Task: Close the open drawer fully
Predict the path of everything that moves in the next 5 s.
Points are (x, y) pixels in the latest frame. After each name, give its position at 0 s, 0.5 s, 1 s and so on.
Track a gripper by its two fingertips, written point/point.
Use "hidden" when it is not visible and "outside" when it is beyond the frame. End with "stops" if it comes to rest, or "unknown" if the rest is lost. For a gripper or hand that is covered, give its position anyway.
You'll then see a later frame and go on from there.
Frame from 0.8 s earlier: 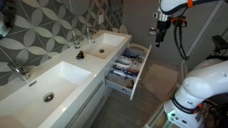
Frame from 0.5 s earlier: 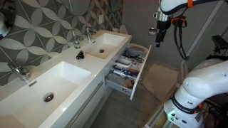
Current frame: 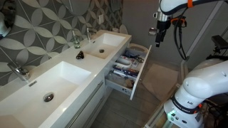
white vanity drawer: (129, 70) (129, 70) (129, 70) (129, 70) (129, 70) (129, 70) (129, 70) (128, 70) (126, 69) (123, 68) (120, 67)
gripper: (162, 41)/(158, 46) (158, 45)/(154, 51) (154, 52)/(151, 57) (152, 56)/(150, 62) (152, 56)/(149, 62) (152, 61)/(149, 65) (148, 65)/(148, 66) (145, 67)/(145, 67) (142, 66)/(142, 66) (137, 63)/(137, 63) (132, 60)/(132, 60)

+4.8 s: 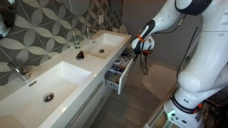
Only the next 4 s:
white vanity drawer: (121, 68) (119, 67) (117, 67) (116, 66) stops
gripper: (134, 61)/(134, 61) (129, 59)/(129, 59) (125, 57)/(125, 57) (123, 57)/(123, 57) (122, 55)/(122, 55) (126, 57)/(126, 57) (137, 56)/(135, 57) (141, 50)/(135, 53) (142, 48)/(134, 51)

